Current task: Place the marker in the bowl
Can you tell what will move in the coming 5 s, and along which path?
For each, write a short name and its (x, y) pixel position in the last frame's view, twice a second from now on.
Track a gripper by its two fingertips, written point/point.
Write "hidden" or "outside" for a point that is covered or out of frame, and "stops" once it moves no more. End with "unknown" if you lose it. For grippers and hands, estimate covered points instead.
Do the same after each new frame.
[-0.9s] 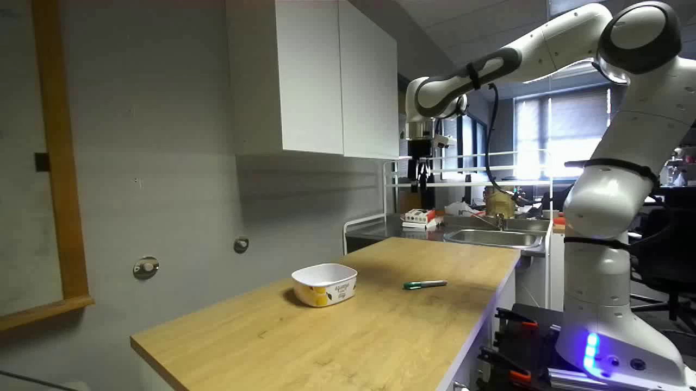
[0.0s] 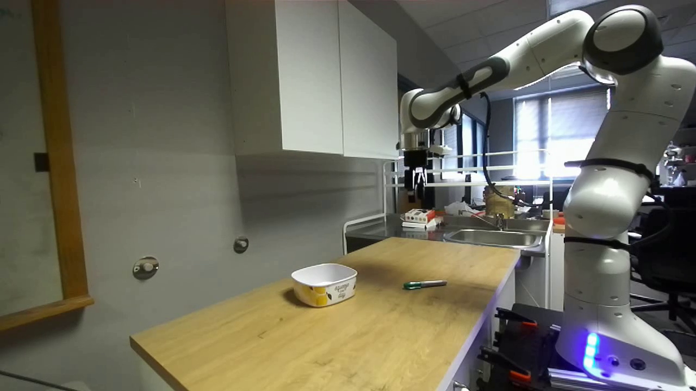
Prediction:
green-capped marker: (425, 285) (425, 285) (425, 285) (425, 285) (426, 285) (416, 276) (398, 260) (380, 244) (350, 245) (321, 251) (321, 252)
gripper: (421, 199)/(412, 202) (419, 238)/(412, 243) (413, 261)/(412, 268) (423, 275)/(425, 282) (427, 283)/(430, 288) (427, 285)/(428, 286) (414, 266)/(414, 267) (387, 240)/(387, 241) (350, 245)/(349, 246) (323, 250)/(321, 251) (324, 250)/(322, 252)

